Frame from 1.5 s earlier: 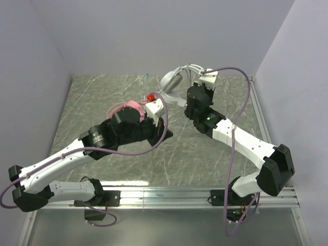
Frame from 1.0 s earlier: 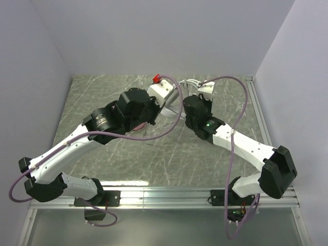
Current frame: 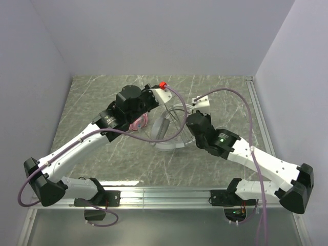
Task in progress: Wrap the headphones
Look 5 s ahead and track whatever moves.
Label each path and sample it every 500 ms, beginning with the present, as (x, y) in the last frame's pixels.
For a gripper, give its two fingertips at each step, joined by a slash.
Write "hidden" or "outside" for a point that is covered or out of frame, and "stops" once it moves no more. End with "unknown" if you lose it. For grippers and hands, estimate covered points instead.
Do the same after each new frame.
white headphones with cable: (174, 127) (179, 131) (183, 134) (187, 135) (186, 123) (186, 112) (193, 107) (196, 102) (197, 95) (198, 90) (197, 88)
left gripper: (162, 100)/(160, 103) (170, 101)/(169, 103) (179, 101)/(177, 103) (186, 103)/(185, 105) (189, 113)/(187, 115) (190, 118)/(189, 121) (189, 117)/(188, 119) (189, 119)/(188, 121) (189, 125)/(188, 127) (191, 132)/(189, 134) (191, 140)/(190, 142)
right gripper: (191, 129)/(191, 133) (198, 126)/(200, 132) (206, 124)/(208, 130) (212, 121)/(215, 128) (212, 113)/(214, 120) (213, 104)/(214, 113) (222, 100)/(221, 108) (227, 95)/(225, 104) (229, 93)/(226, 102) (225, 93)/(223, 101) (215, 95)/(214, 101)

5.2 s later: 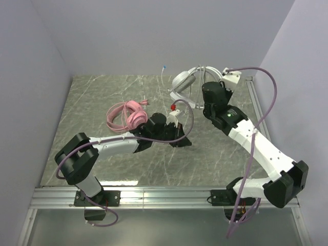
white headphones with cable: (196, 87) (195, 102) (193, 115) (188, 124) (184, 130) (181, 129) (179, 127) (176, 125) (174, 123) (173, 127) (169, 130)
left gripper: (192, 143)/(190, 145) (188, 139)/(186, 141) (185, 135)/(183, 136) (183, 130)/(180, 132) (180, 128)/(178, 130) (178, 125)/(176, 126) (177, 121)/(175, 123) (175, 118)/(173, 119) (173, 115)/(171, 116) (171, 118)/(169, 119) (171, 120)/(169, 121)
right gripper: (210, 96)/(210, 101) (204, 109)/(204, 113) (198, 121)/(198, 125) (196, 129)/(196, 134) (195, 133)/(195, 137) (191, 132)/(191, 136) (188, 131)/(188, 136) (185, 130)/(185, 135) (182, 130)/(182, 134) (181, 130)/(181, 135) (182, 133)/(182, 138)

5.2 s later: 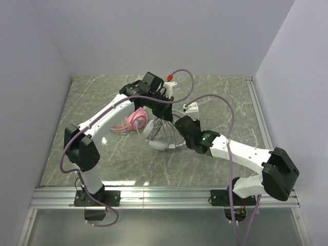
white headphones with cable: (166, 131) (164, 142) (164, 149) (165, 147) (165, 145) stops
left gripper: (172, 120)/(170, 121) (170, 131)/(168, 132) (170, 136)/(168, 137) (171, 131)/(169, 132) (175, 132)/(173, 134) (176, 134)/(174, 135) (175, 134)/(173, 136) (174, 131)/(172, 133) (172, 128)/(170, 129) (165, 131)/(163, 132) (161, 128)/(158, 129)
right gripper: (183, 135)/(184, 139) (182, 141)/(182, 145) (182, 147)/(183, 151) (181, 149)/(182, 154) (184, 140)/(184, 151) (179, 135)/(180, 147) (177, 136)/(179, 145) (175, 135)/(178, 143) (174, 134)/(178, 142) (171, 135)/(174, 142) (169, 134)/(172, 141)

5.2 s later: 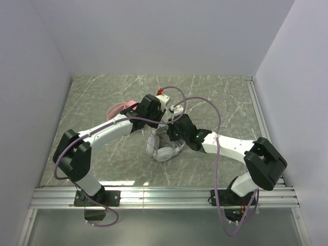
left gripper: (159, 127)/(156, 128) (154, 116)/(146, 119) (153, 118)/(145, 120) (158, 127)/(151, 129) (159, 129)/(154, 131) (160, 130)/(155, 133) (160, 131)/(155, 134) stops
right gripper: (168, 134)/(171, 141) (168, 136)/(171, 142) (167, 136)/(170, 142) (166, 136)/(169, 142) (165, 136)/(169, 142) (165, 136)/(169, 142) (165, 136)/(169, 142) (166, 133)/(169, 140) (172, 132)/(179, 140) (177, 138)/(188, 146) (174, 143)/(183, 154)

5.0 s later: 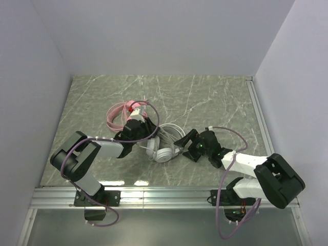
white headphones with cable: (166, 143) (166, 143) (168, 143) (172, 143) (183, 141) (195, 139) (199, 138) (199, 138) (202, 136) (205, 133) (210, 132)
left gripper: (160, 130)/(156, 135) (160, 130)/(157, 134) (162, 129)/(159, 134) (166, 130)/(163, 134) (178, 130)/(174, 134) (192, 131)/(188, 135) (196, 132)/(192, 136) (192, 134)/(189, 137) (188, 132)/(184, 136) (185, 133)/(181, 136) (193, 132)/(189, 136)
right gripper: (174, 143)/(183, 154) (172, 142)/(181, 154) (177, 146)/(181, 152) (182, 145)/(187, 150) (193, 141)/(196, 147) (202, 138)/(204, 144) (207, 137)/(209, 142) (209, 134)/(213, 140) (212, 132)/(215, 137) (215, 130)/(219, 136) (219, 129)/(222, 135)

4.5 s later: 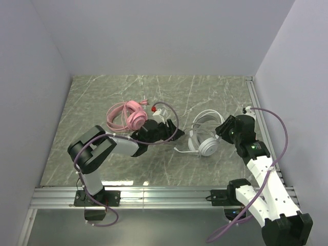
white headphones with cable: (205, 133) (210, 132) (215, 129) (220, 126) (224, 122) (226, 120) (226, 120) (225, 120) (223, 121) (219, 121) (219, 120)
left gripper: (185, 133)/(181, 136) (193, 132)/(190, 136) (190, 132)/(187, 136) (184, 132)/(180, 135) (177, 132)/(174, 135) (184, 133)/(181, 136) (197, 131)/(193, 134) (207, 129)/(204, 132) (209, 130)/(206, 133) (209, 132)/(205, 135) (208, 133)/(204, 136)
right gripper: (215, 130)/(219, 136) (219, 129)/(223, 135) (223, 127)/(227, 133) (227, 125)/(231, 130) (229, 122)/(233, 127) (231, 119)/(235, 124) (231, 118)/(235, 123) (229, 118)/(233, 122) (225, 117)/(230, 121) (220, 115)/(224, 118) (217, 113)/(222, 116)

